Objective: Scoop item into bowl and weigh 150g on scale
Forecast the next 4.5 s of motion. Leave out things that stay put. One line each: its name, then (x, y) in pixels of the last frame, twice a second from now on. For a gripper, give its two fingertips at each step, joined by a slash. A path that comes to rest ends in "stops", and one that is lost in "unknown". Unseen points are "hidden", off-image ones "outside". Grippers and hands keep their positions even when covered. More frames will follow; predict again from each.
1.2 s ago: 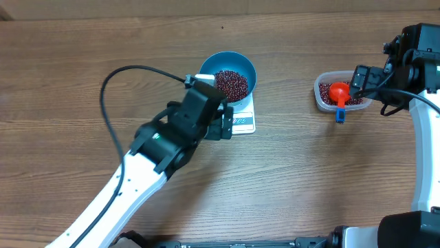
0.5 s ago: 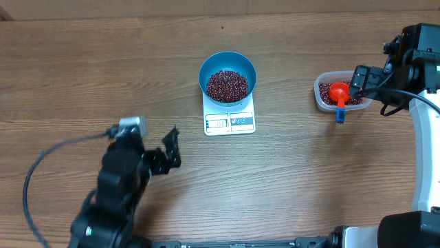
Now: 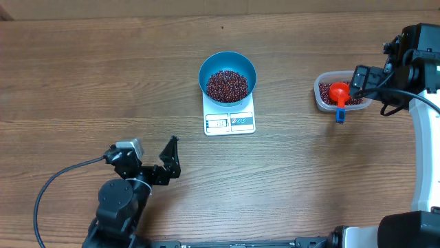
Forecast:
robot's left gripper: (140, 140)/(174, 139) (140, 143)/(173, 144) (125, 142)/(160, 142) (127, 138)/(163, 141) (120, 145)/(156, 145) stops

